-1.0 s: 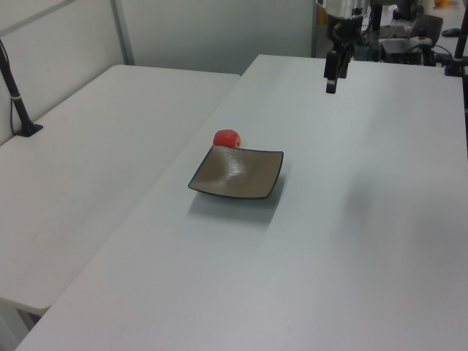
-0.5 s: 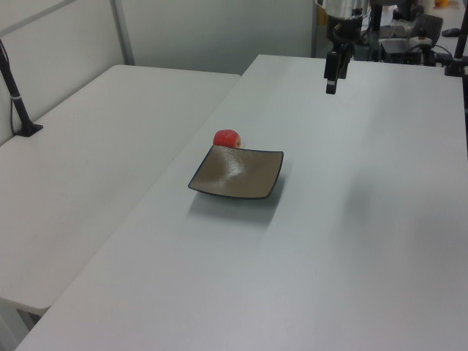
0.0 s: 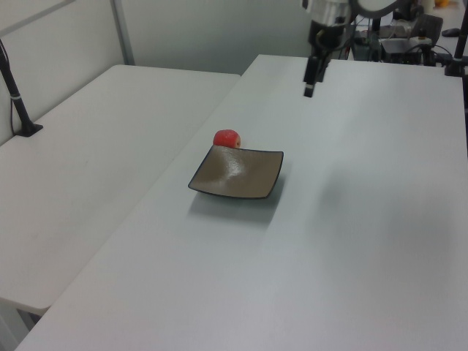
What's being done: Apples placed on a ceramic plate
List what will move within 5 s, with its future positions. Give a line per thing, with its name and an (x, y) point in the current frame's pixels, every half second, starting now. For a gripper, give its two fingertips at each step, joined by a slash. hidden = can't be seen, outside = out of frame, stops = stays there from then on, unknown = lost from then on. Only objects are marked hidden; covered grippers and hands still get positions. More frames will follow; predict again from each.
red apple: (227, 141) (227, 141) (227, 141) (227, 141) (227, 141) (227, 141) (227, 139) (224, 135) (220, 111) (227, 120) (234, 146)
gripper: (317, 82)/(307, 96) (272, 93)/(261, 106) (254, 98)/(242, 111) (245, 107)/(233, 121) (235, 113)/(223, 128) (235, 121)/(224, 137) (235, 130)/(226, 145) (232, 131)/(225, 143) (229, 102)/(221, 114) (234, 111)/(227, 122) (241, 137)/(235, 149)

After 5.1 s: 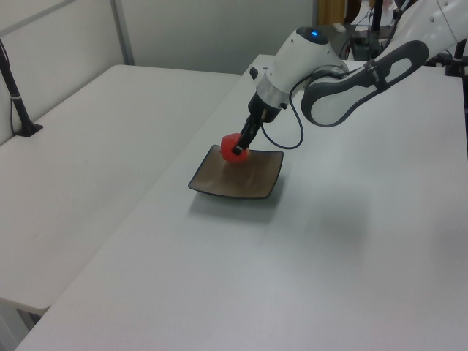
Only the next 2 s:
red apple: (235, 148) (244, 178) (237, 162) (241, 174) (239, 168)
gripper: (241, 138)/(235, 151) (251, 137)/(243, 156) (287, 115)/(280, 134) (321, 89)/(310, 105) (330, 74)/(319, 88)

